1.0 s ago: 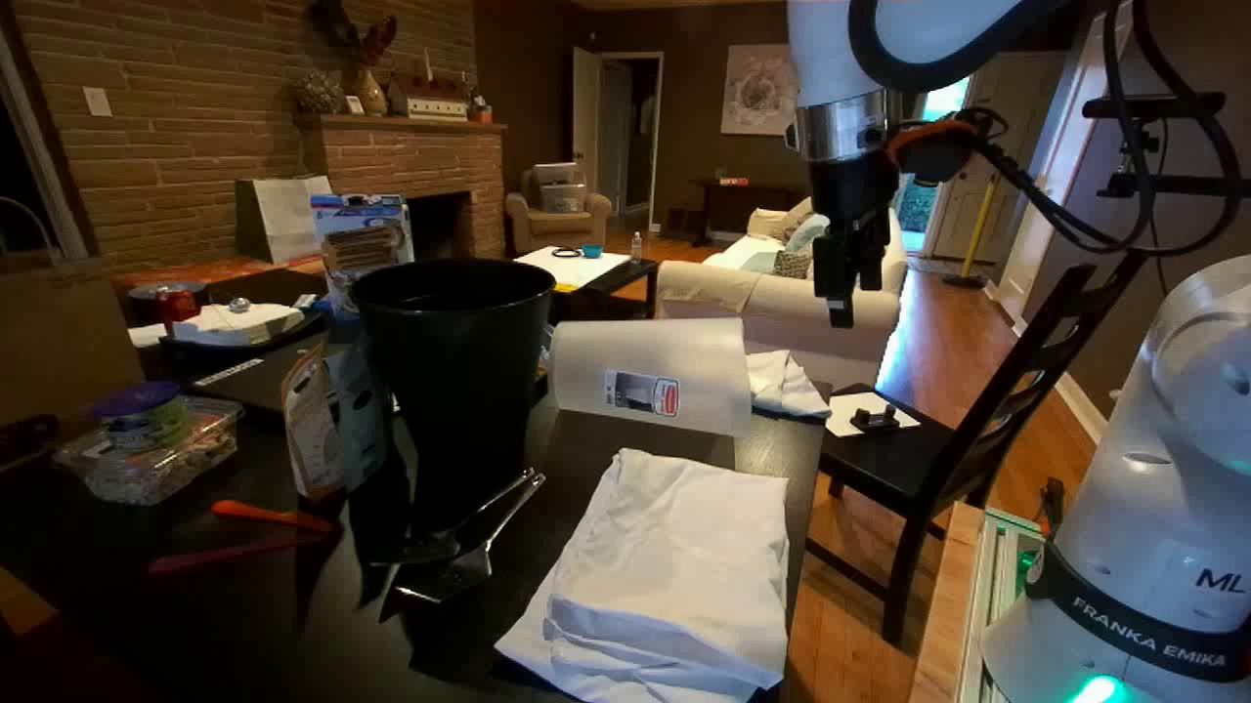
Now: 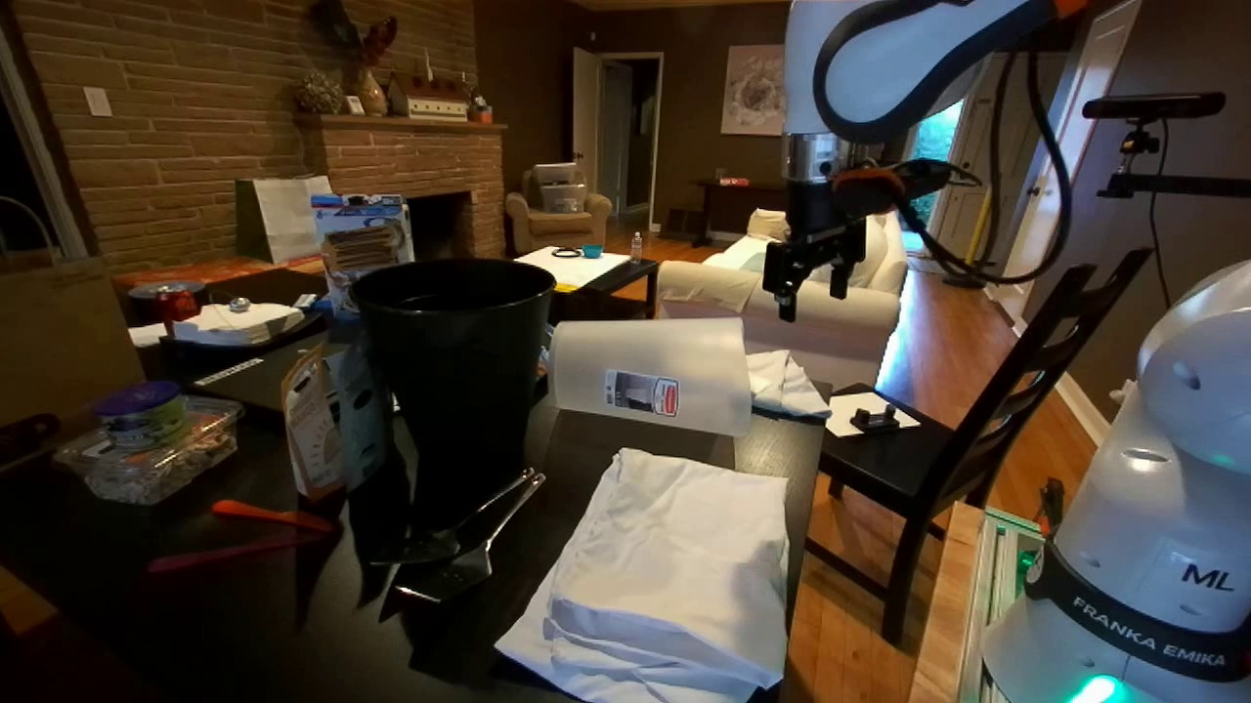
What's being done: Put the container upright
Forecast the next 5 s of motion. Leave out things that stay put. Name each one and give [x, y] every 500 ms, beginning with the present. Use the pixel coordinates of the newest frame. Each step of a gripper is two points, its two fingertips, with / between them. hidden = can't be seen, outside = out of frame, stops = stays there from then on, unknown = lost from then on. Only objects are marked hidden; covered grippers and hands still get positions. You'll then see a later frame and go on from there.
translucent white plastic container: [653, 373] [653, 373] [653, 373] [653, 373] [653, 373] [653, 373] [651, 373] [656, 369] [662, 361] [669, 343] [678, 327]
gripper: [836, 295]/[789, 317] [807, 306]/[755, 309] [793, 318]/[742, 315] [783, 327]/[733, 312] [772, 342]/[727, 315] [746, 348]/[709, 315] [721, 341]/[704, 323] [708, 322]/[702, 315] [702, 306]/[695, 300] [692, 278]/[684, 274] [689, 255]/[681, 254]

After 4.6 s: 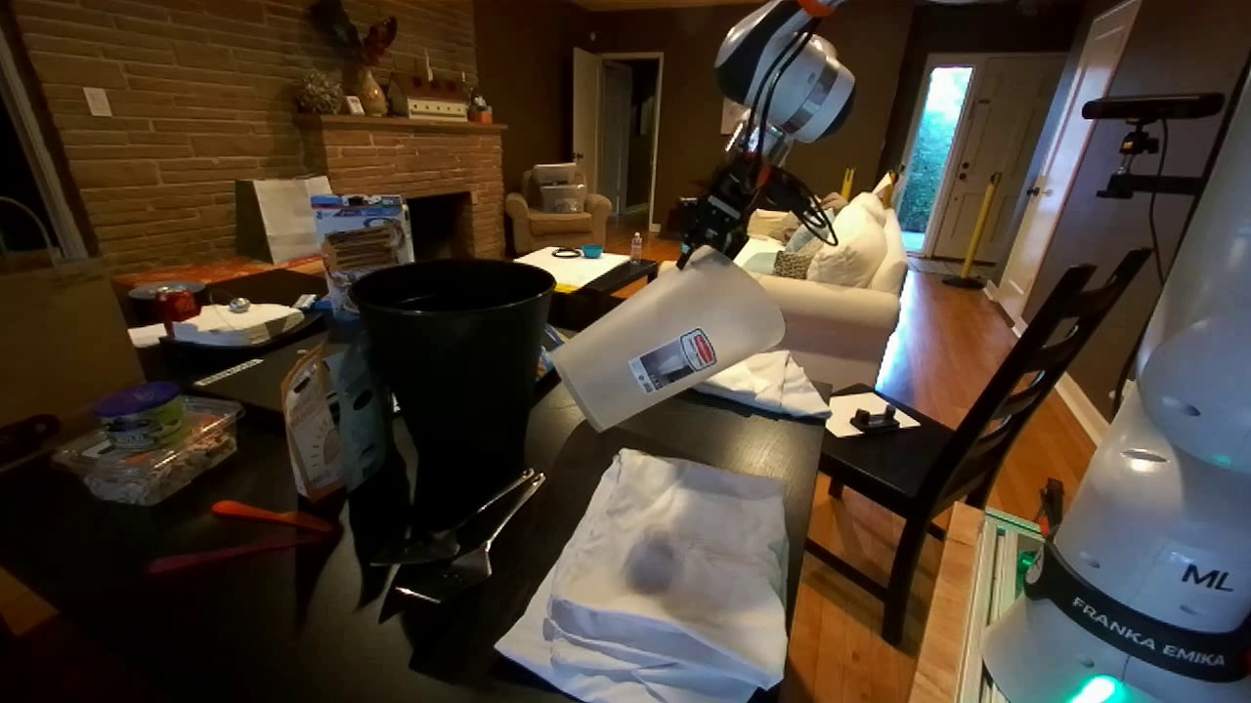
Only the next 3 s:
translucent white plastic container: [670, 340] [680, 324] [688, 310] [685, 308] [681, 310] [669, 319] [659, 324]
gripper: [691, 273]/[683, 269] [689, 253]/[681, 252] [690, 252]/[684, 254] [693, 266]/[688, 270] [686, 274]/[684, 279] [681, 265]/[677, 278] [679, 223]/[667, 250]

